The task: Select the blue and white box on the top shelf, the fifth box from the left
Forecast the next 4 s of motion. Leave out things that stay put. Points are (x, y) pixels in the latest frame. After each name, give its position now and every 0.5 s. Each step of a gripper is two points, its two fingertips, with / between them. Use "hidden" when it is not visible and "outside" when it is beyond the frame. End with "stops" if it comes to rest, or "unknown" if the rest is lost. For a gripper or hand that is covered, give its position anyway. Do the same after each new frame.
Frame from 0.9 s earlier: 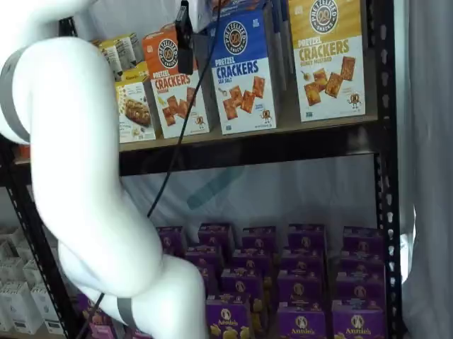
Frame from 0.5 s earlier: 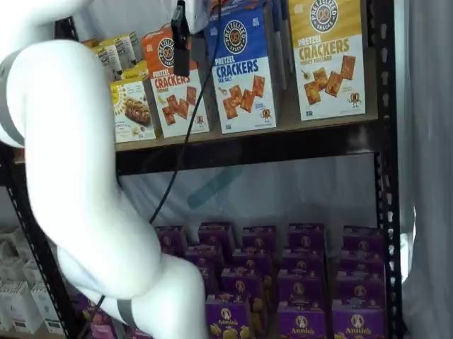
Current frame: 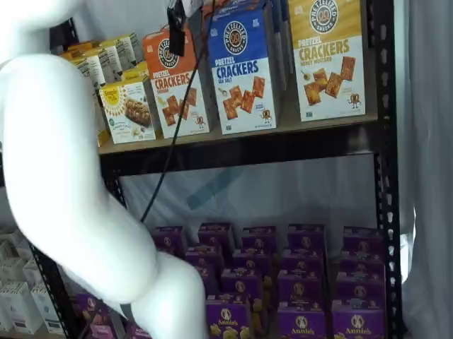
black robot gripper: (176, 54)/(184, 50) (183, 34)/(189, 30) (206, 29)/(212, 27) (220, 35)/(225, 31) (224, 39)/(228, 35) (223, 43)/(228, 39) (223, 46)/(228, 41) stops

